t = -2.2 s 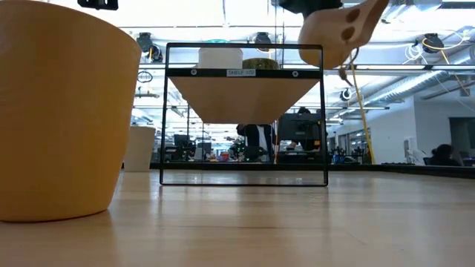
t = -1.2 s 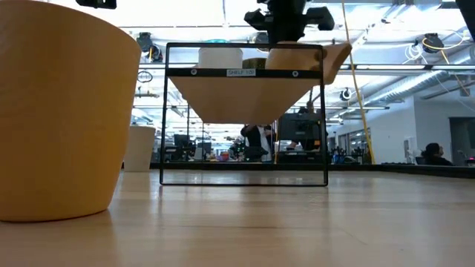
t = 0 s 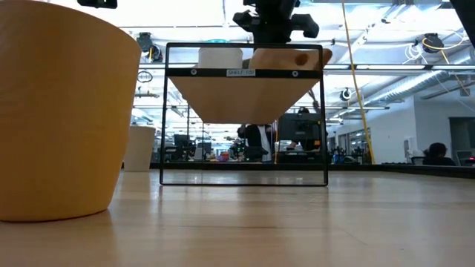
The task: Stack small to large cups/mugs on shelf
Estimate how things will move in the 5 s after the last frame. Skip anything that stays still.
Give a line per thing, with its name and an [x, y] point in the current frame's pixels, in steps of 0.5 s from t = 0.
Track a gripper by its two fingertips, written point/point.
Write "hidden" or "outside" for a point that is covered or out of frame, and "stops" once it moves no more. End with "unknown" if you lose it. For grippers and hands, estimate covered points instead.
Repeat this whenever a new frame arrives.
wooden cup with handle and cord: [286, 68] [279, 67] [276, 68] stops
left gripper: outside outside outside outside [138, 20]/[135, 37] [111, 57]/[122, 64] [95, 77]/[119, 80] [98, 90]/[125, 92] [104, 102]/[133, 104] [108, 113]/[138, 114] [108, 120]/[138, 122]
right gripper: [266, 67]/[272, 71] [262, 67]/[269, 70] [262, 54]/[267, 57] [261, 44]/[266, 46] outside [325, 32]/[330, 29] [329, 30]/[333, 20] outside outside outside outside

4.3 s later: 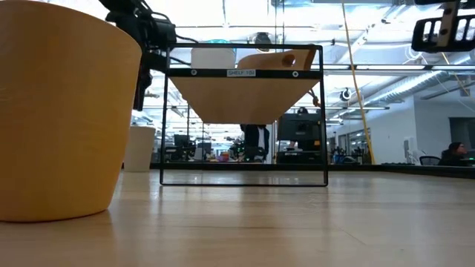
tall white paper cup: [137, 148] [137, 148] [137, 148] [135, 147] [134, 153] [131, 155] stops
left gripper: [108, 110]/[138, 111] [108, 117]/[138, 119] [108, 125]/[137, 126] [114, 132]/[131, 134] [113, 132]/[127, 136] [111, 132]/[127, 134] [102, 126]/[123, 130] [88, 120]/[114, 124] [74, 115]/[104, 119] [76, 116]/[107, 119] [77, 117]/[109, 119]

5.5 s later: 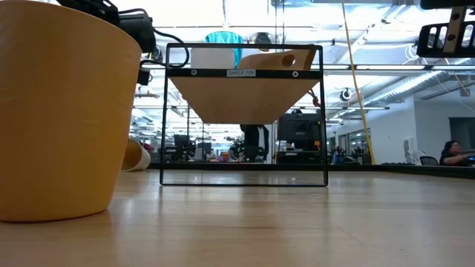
tall white paper cup: [131, 155] [132, 155] [132, 155] [132, 155] [134, 154] [135, 147] [129, 128] [123, 108] [132, 65] [114, 30] [95, 13]
left gripper: [78, 117]/[111, 119] [80, 119]/[113, 120] [88, 130]/[119, 131] [99, 139]/[125, 140] [113, 142]/[127, 143] [116, 135]/[123, 135] [112, 111]/[118, 112] [107, 88]/[114, 89] [113, 44]/[122, 47] [105, 18]/[114, 21] outside

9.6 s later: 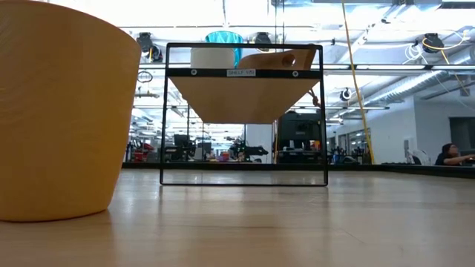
tall white paper cup: hidden hidden hidden hidden [275, 4] [276, 5] [283, 2] [287, 1] [285, 8] [283, 15] [286, 27]
right gripper: outside outside outside outside [274, 0]/[270, 34] [275, 0]/[272, 34] [279, 0]/[275, 24] [282, 1]/[278, 19] [279, 6]/[279, 31] [278, 12]/[281, 43] [280, 27]/[283, 52]

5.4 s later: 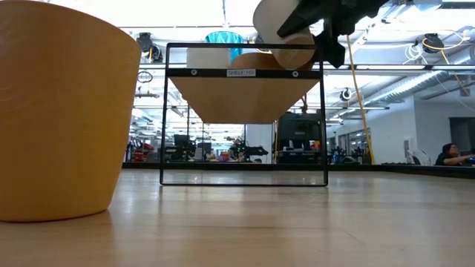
tall white paper cup: [284, 30] [281, 24] [281, 20] [281, 19] [284, 23] [287, 27] [290, 26] [299, 24] [300, 26] [302, 34] [297, 37]
right gripper: [278, 33]/[281, 56] [278, 25]/[281, 48] [280, 30]/[281, 46] [283, 33]/[283, 46] [285, 37]/[286, 50] [288, 41]/[288, 53] [291, 40]/[291, 53] [300, 39]/[299, 52] [302, 41]/[300, 54] [303, 48]/[301, 61] [296, 53]/[296, 64]

